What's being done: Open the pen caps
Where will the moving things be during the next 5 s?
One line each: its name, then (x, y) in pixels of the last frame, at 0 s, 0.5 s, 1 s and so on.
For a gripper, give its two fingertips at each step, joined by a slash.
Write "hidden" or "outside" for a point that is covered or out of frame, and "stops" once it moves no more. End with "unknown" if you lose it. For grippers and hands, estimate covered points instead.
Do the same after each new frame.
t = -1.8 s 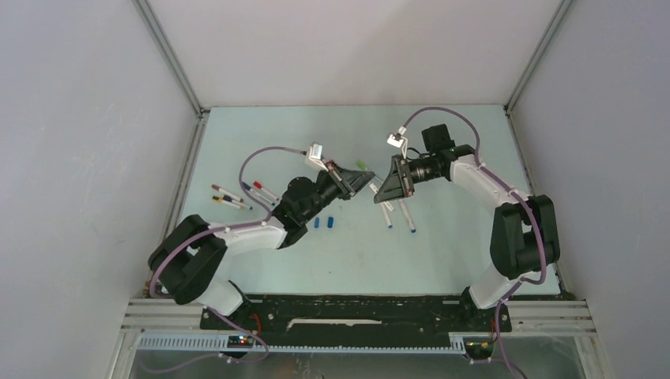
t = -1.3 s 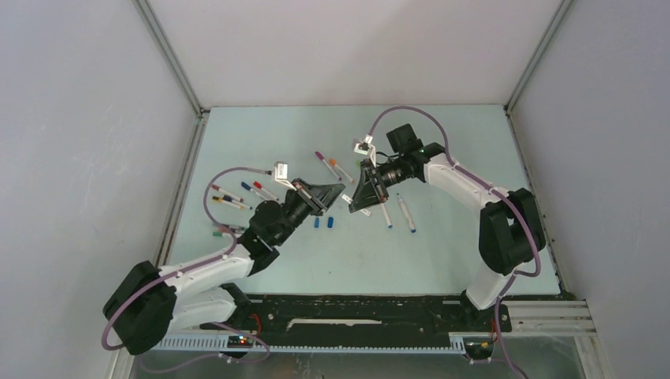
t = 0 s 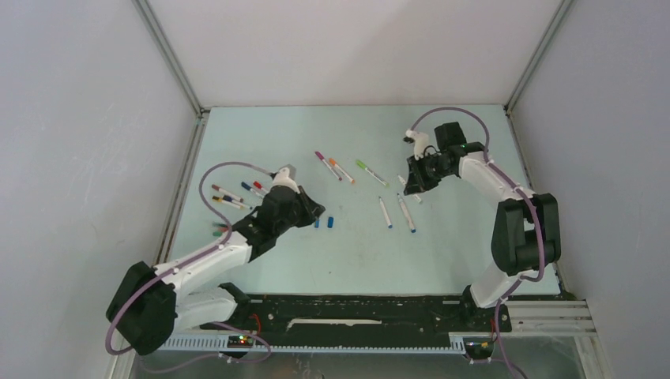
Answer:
white pen body with gray tip: (409, 189) (418, 194) (421, 206) (419, 211) stops
robot's left gripper: (322, 208)/(322, 208) (340, 219)/(340, 219) (342, 223)/(342, 223) (342, 224)/(344, 224) (338, 226)/(344, 227) (336, 210)/(349, 212) (282, 167)/(312, 166) (255, 160)/(287, 160) (250, 160)/(283, 160) stops
robot's right gripper: (406, 192)/(407, 192) (415, 197)/(416, 197) (417, 212)/(418, 212) (417, 213)/(420, 212) (416, 213)/(421, 212) (416, 209)/(422, 207) (406, 189)/(411, 184) (379, 150)/(391, 131) (361, 179)/(373, 165) (371, 176)/(381, 166) (374, 177)/(382, 170)

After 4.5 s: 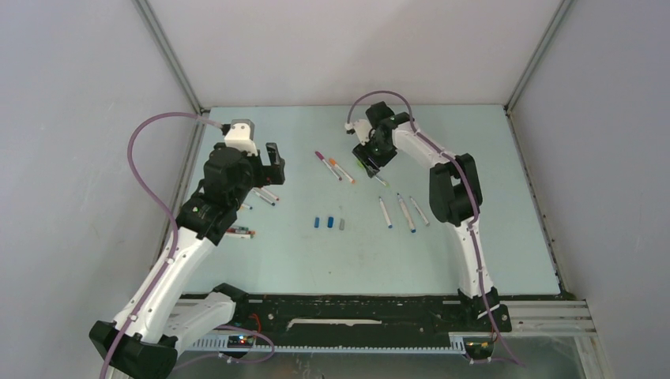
white pen body with green tip: (374, 175) (374, 174) (374, 173) (372, 173) (371, 183) (391, 186) (379, 194) stops
green pen cap: (360, 164) (360, 164) (359, 164) (357, 162) (354, 169) (382, 166) (368, 173) (367, 178) stops
robot's left gripper: (249, 160)/(282, 160) (248, 160)/(281, 160) (248, 160)/(281, 160) (257, 160)/(289, 162) (282, 162)/(308, 167) (325, 168)/(340, 171) (344, 167)/(358, 166) (361, 165)/(370, 164) (371, 166)/(375, 166) stops
robot's right gripper: (372, 176)/(381, 166) (375, 177)/(382, 170) (377, 173)/(379, 171) (373, 173)/(373, 173) (371, 180)/(371, 180) (391, 187)/(391, 187) (379, 194)/(379, 194) (375, 197)/(375, 197) (375, 197)/(375, 197) stops

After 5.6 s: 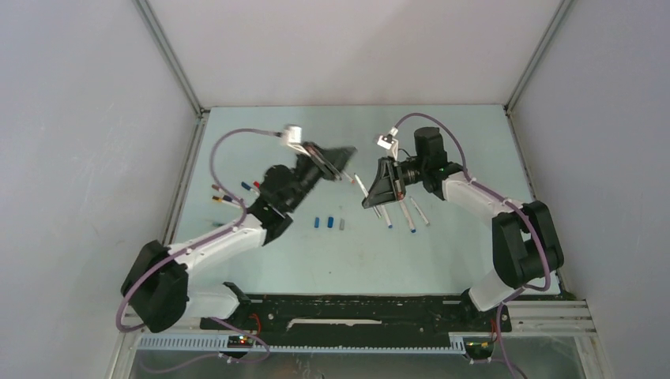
white pen body with green tip: (367, 197) (381, 196) (418, 186) (434, 192) (433, 203) (431, 206) (431, 206) (431, 206) (431, 206) (431, 206) hidden
robot's left gripper: (352, 146)/(353, 146) (297, 110)/(298, 110) (323, 178)/(324, 178) (347, 208)/(348, 208) (355, 218)/(356, 218) (357, 220)/(359, 220) (352, 223)/(357, 224) (349, 217)/(360, 218) (308, 195)/(337, 195) (282, 211)/(310, 205) (275, 210)/(303, 203)
robot's right gripper: (362, 204)/(362, 204) (374, 195)/(374, 195) (418, 187)/(419, 187) (434, 201)/(435, 201) (433, 208)/(435, 207) (429, 209)/(437, 207) (428, 209)/(437, 206) (428, 207)/(437, 204) (407, 197)/(415, 190) (347, 173)/(354, 164) (343, 170)/(349, 165)

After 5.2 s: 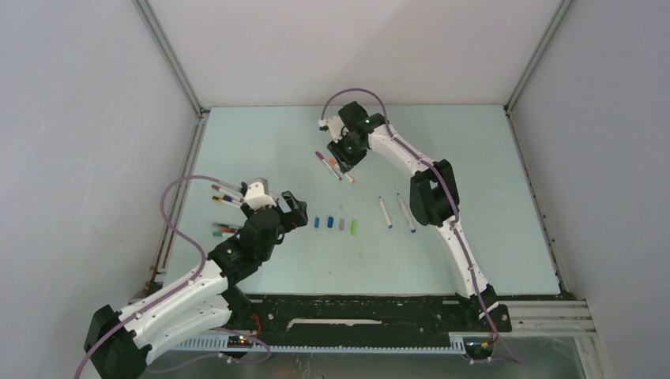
white pen body with orange tip: (343, 173) (343, 173) (350, 171) (374, 172) (375, 171) (375, 170) (376, 174) (377, 189) (373, 189) (370, 193) (370, 195)
orange pen cap: (332, 162) (332, 162) (337, 162) (361, 162) (362, 161) (363, 159) (364, 161) (366, 171) (362, 171) hidden hidden
robot's left gripper: (276, 209)/(303, 202) (277, 209)/(304, 201) (277, 209)/(304, 201) (279, 209)/(305, 201) (282, 210)/(308, 203) (295, 206)/(320, 200) (322, 191)/(340, 185) (345, 178)/(352, 173) (356, 172)/(360, 167) (361, 173)/(363, 171) (362, 174)/(362, 174)
robot's right gripper: (343, 172)/(349, 166) (344, 177)/(349, 173) (352, 173)/(353, 172) (376, 175)/(378, 173) (373, 171)/(377, 168) (376, 172)/(376, 172) (373, 168)/(373, 168) (375, 187)/(375, 187) (371, 187)/(371, 187) (366, 192)/(366, 192) (366, 193)/(366, 192)

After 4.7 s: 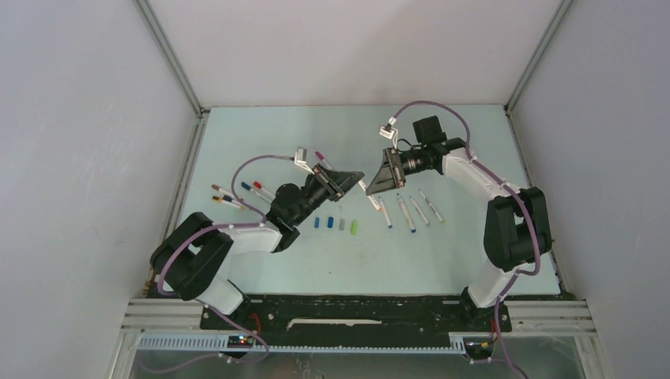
white pen body with orange tip: (370, 195) (368, 194) (358, 189) (360, 186) (383, 188) (406, 190) (425, 192) (437, 197) (444, 201) stops
robot's left gripper: (362, 174)/(363, 173) (365, 176)/(365, 176) (357, 169)/(357, 169) (341, 162)/(341, 162) (267, 107)/(267, 107) (308, 152)/(308, 152) (348, 212)/(348, 212) (361, 222)/(362, 223) (365, 225)/(365, 225) stops
robot's right gripper: (366, 192)/(366, 192) (364, 195)/(364, 194) (356, 194)/(356, 194) (342, 188)/(342, 188) (350, 216)/(350, 216) (395, 192)/(396, 192) (436, 190)/(437, 190) (441, 198)/(443, 197) stops

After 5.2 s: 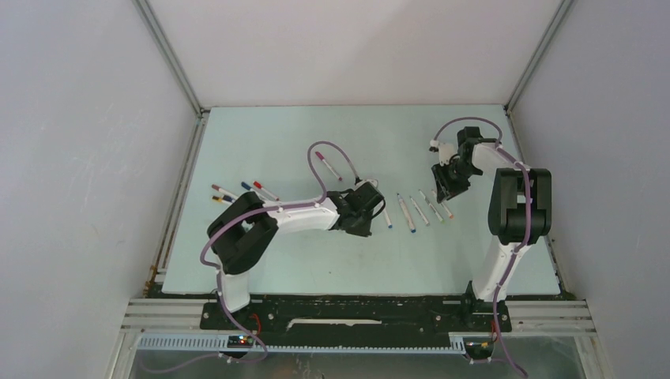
white pen with magenta cap: (328, 165) (328, 165) (328, 165) (328, 165) (328, 165) (330, 167) (333, 169) (337, 172) (352, 187) stops
robot's left gripper: (362, 232)/(366, 232) (361, 230)/(368, 232) (348, 190)/(369, 195) (310, 166)/(339, 164) (277, 186)/(306, 180) (263, 201)/(291, 193) (264, 202)/(291, 194) (266, 200)/(293, 192) (271, 201)/(297, 193) (277, 204)/(302, 196) (299, 201)/(320, 193)
robot's right gripper: (439, 201)/(445, 199) (438, 198)/(444, 196) (434, 189)/(440, 186) (423, 189)/(428, 186) (346, 177)/(352, 171) (329, 167)/(337, 162) (336, 173)/(340, 171) (344, 177)/(345, 177) (361, 197)/(364, 195) stops

